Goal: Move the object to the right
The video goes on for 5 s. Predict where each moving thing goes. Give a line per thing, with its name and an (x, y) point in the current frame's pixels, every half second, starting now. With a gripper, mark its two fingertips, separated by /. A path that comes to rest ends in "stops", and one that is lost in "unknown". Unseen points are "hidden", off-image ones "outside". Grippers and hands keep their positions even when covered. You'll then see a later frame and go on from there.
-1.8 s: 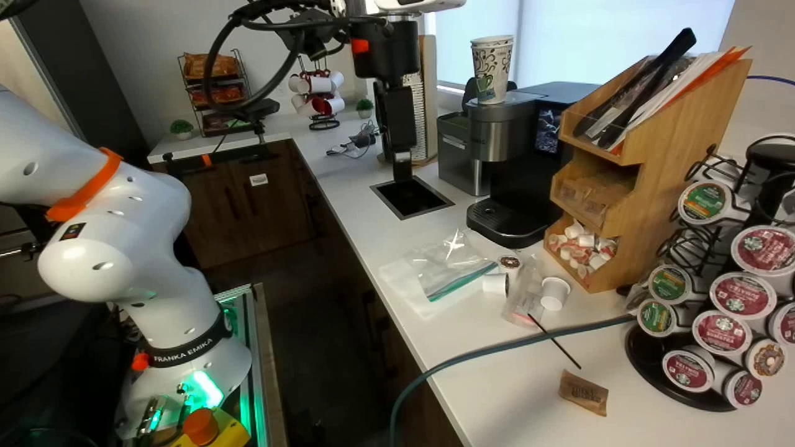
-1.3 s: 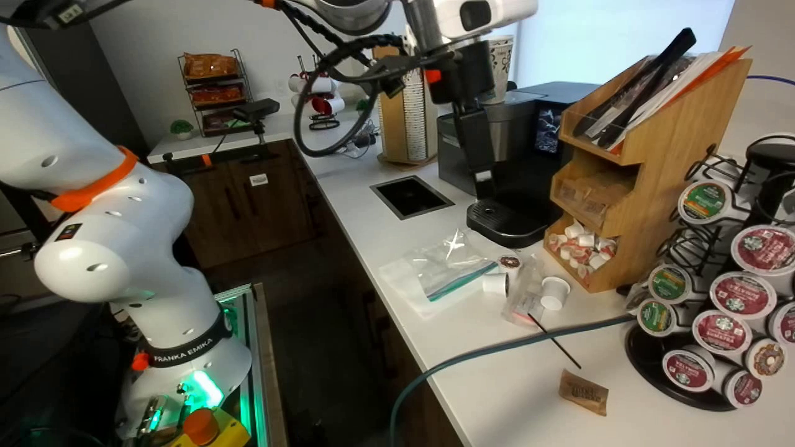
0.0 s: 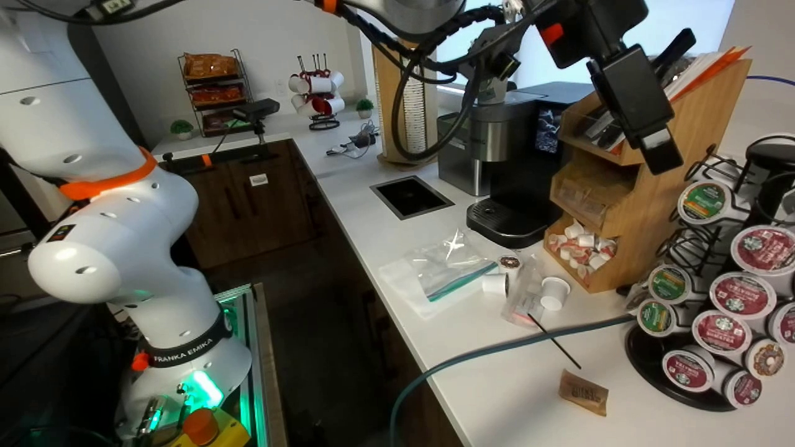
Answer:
black coffee pod carousel: (725, 281) (725, 281) (725, 281) (725, 281) (725, 281) (725, 281) (725, 281) (725, 281) (726, 279) (731, 276) (746, 278)
gripper: (666, 168)/(643, 146) (705, 134)/(677, 106) outside/(760, 87) outside/(765, 93) outside/(784, 105) outside/(791, 122) outside/(777, 141) outside/(759, 150) outside/(770, 152) outside/(776, 150) outside

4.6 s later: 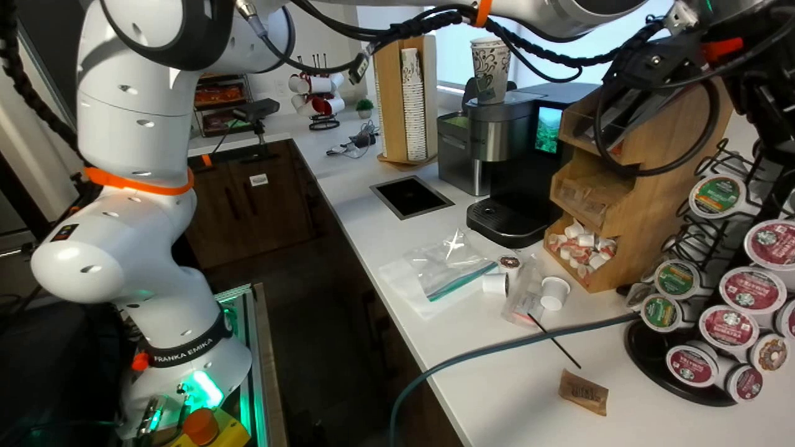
black coffee pod carousel: (732, 276) (749, 278) (766, 293) (783, 309) (786, 327) (789, 344) (767, 336) (751, 334) (744, 338) (738, 343) (735, 345)
gripper: outside/(782, 149) outside outside outside outside outside outside outside outside outside outside

